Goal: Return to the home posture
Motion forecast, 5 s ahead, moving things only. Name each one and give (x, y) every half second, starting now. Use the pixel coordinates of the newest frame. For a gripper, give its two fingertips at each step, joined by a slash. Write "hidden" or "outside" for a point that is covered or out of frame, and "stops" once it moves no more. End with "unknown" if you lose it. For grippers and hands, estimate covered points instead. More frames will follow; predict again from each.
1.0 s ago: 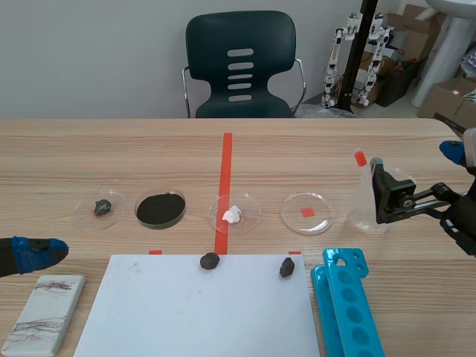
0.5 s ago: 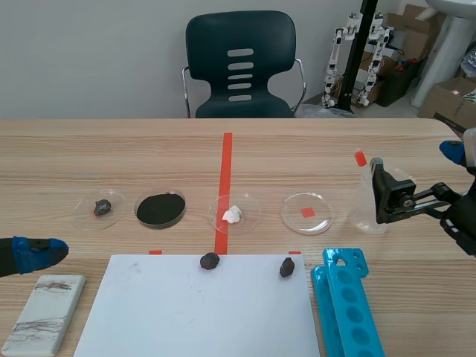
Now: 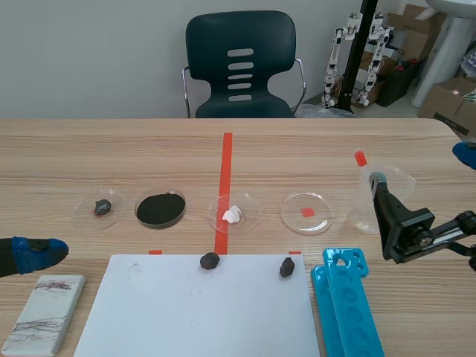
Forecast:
right gripper: (376, 175)/(455, 148) (364, 252)/(446, 196) outside outside outside outside outside outside outside outside outside

